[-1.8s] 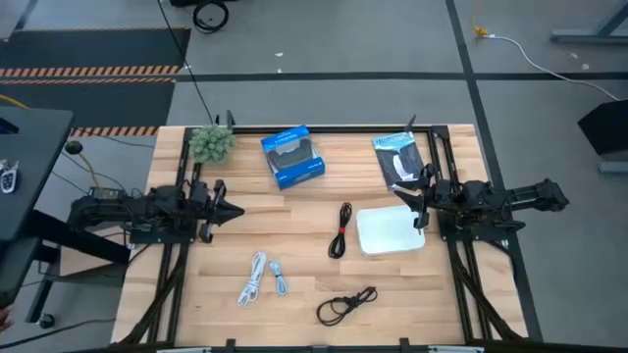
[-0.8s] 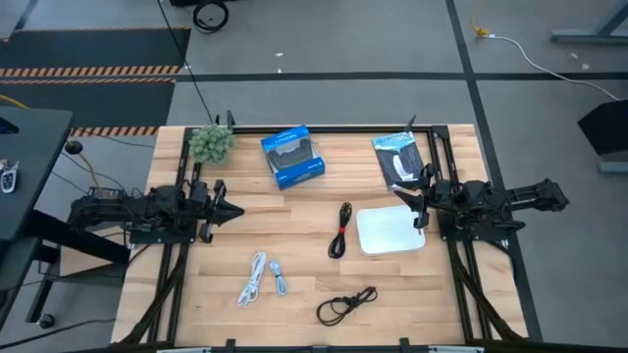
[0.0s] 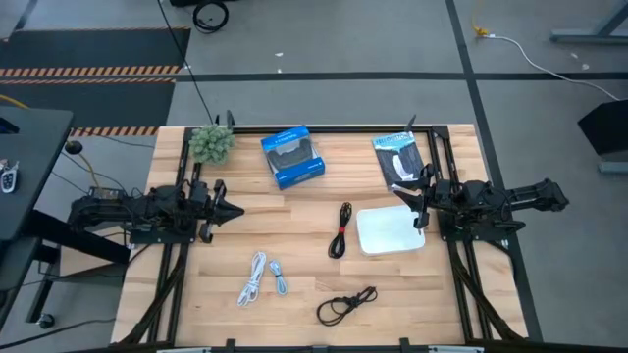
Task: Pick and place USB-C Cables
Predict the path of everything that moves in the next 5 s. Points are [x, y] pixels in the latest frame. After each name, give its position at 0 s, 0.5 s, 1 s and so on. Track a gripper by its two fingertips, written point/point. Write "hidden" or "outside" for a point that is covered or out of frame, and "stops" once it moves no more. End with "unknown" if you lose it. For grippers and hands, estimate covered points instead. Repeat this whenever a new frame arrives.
robot's right gripper: [393, 190]/[395, 182] [393, 190]/[395, 182] [395, 187]/[397, 179] [442, 163]/[439, 156] [410, 165]/[408, 156] [359, 194]/[356, 186] [336, 229]/[335, 220] [344, 242]/[336, 228] [346, 235]/[335, 227] [352, 223]/[342, 214] [351, 234]/[341, 227]

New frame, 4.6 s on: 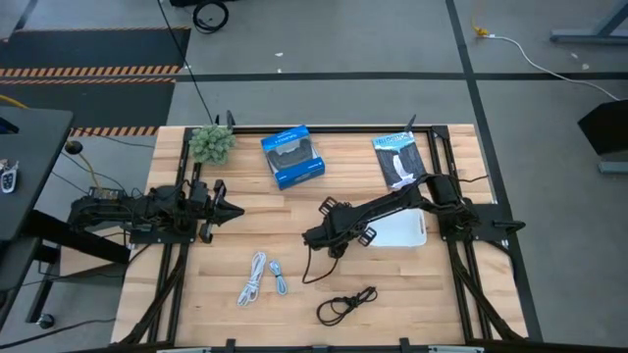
black cable with red tie: [341, 230] [341, 230] [341, 230] [343, 230] [343, 231] hidden [338, 203] [361, 187] [396, 163] [426, 143] [440, 115]
robot's right gripper: [354, 220]/[344, 212] [349, 241]/[338, 233] [344, 235]/[335, 227] [347, 234]/[339, 228] [345, 230]/[342, 228] [324, 230]/[321, 227] [334, 213]/[332, 209] [361, 191]/[360, 185] [389, 171]/[389, 165] [421, 142]/[420, 135] [447, 106]/[447, 99]

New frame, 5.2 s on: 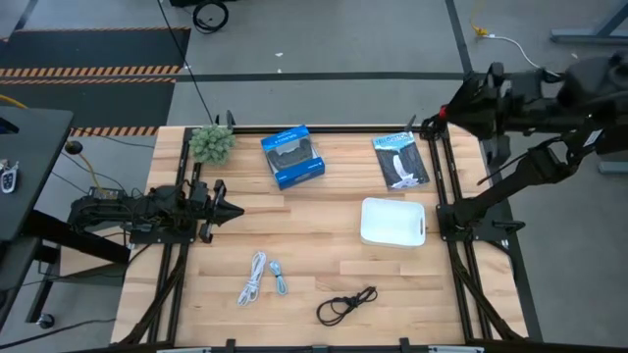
black cable with red tie: [443, 114] [441, 147] [424, 169] [409, 190] [405, 208] [401, 218] [397, 219] stops
robot's right gripper: [441, 117]/[441, 111] [429, 145]/[430, 140] [410, 177]/[410, 172] [405, 193]/[406, 189] [406, 213]/[407, 209] [397, 223]/[398, 219] [396, 225]/[396, 221] [393, 226]/[394, 222] [393, 225]/[394, 222] [393, 226]/[395, 222] [390, 227]/[394, 216]

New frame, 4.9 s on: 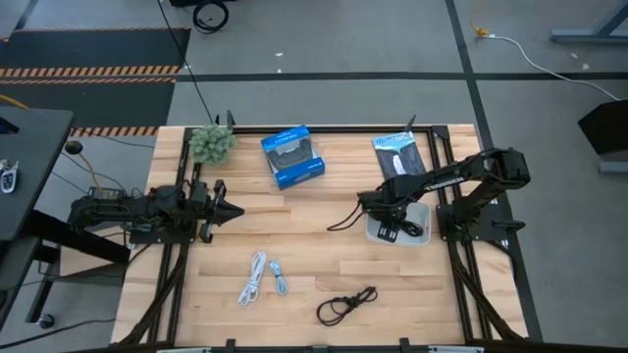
loosely coiled black cable: [346, 306] [346, 306] [346, 306] [346, 306] [346, 306] [346, 306] [346, 306] [346, 306] [346, 306] [342, 300] [338, 275]
robot's right gripper: [390, 227]/[394, 218] [392, 222]/[397, 208] [360, 209]/[363, 193] [349, 234]/[349, 216] [339, 273]/[336, 256] [343, 298]/[337, 282] [354, 308]/[348, 288] [356, 312]/[348, 292] [360, 301]/[354, 289] [359, 299]/[358, 297] [355, 280]/[354, 277]

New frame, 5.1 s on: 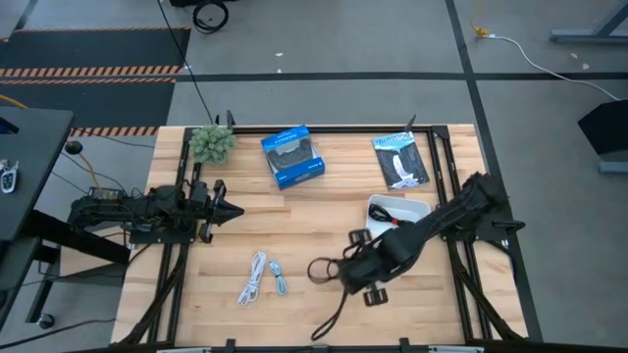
loosely coiled black cable: [338, 269] [362, 233] [384, 212] [405, 178] [423, 155] [412, 168] [409, 184] [406, 201] [404, 214] [400, 219] [399, 221]
robot's right gripper: [357, 273]/[356, 270] [383, 237]/[383, 234] [402, 228]/[402, 225] [403, 194]/[403, 190] [411, 177]/[411, 173] [411, 185]/[411, 182] [414, 197]/[414, 193] [422, 214]/[423, 211] [418, 228]/[419, 226] [410, 229]/[411, 227] [405, 232]/[406, 229]

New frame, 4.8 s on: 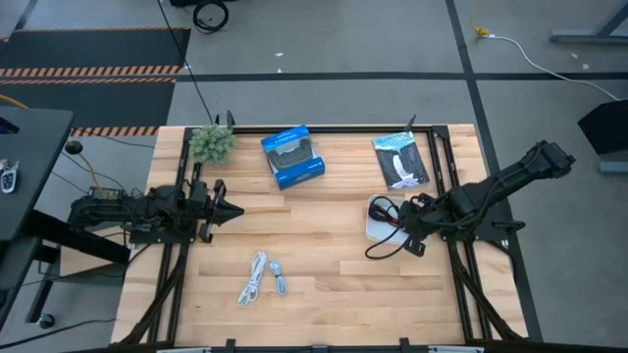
robot's left gripper: [243, 211]/[243, 213] [243, 211]/[243, 213] [243, 211]/[243, 213] [243, 211]/[243, 213] [243, 211]/[243, 213] [243, 211]/[243, 213] [243, 211]/[243, 213] [235, 204]/[234, 205] [238, 202]/[237, 203] [255, 229]/[254, 230] [264, 256]/[264, 257]
robot's right gripper: [404, 231]/[405, 229] [408, 233]/[408, 231] [409, 236]/[410, 234] [407, 237]/[409, 233] [408, 239]/[412, 232] [391, 211]/[394, 202] [363, 191]/[366, 180] [363, 190]/[365, 178] [385, 181]/[387, 168] [395, 177]/[397, 165] [394, 178]/[396, 166]

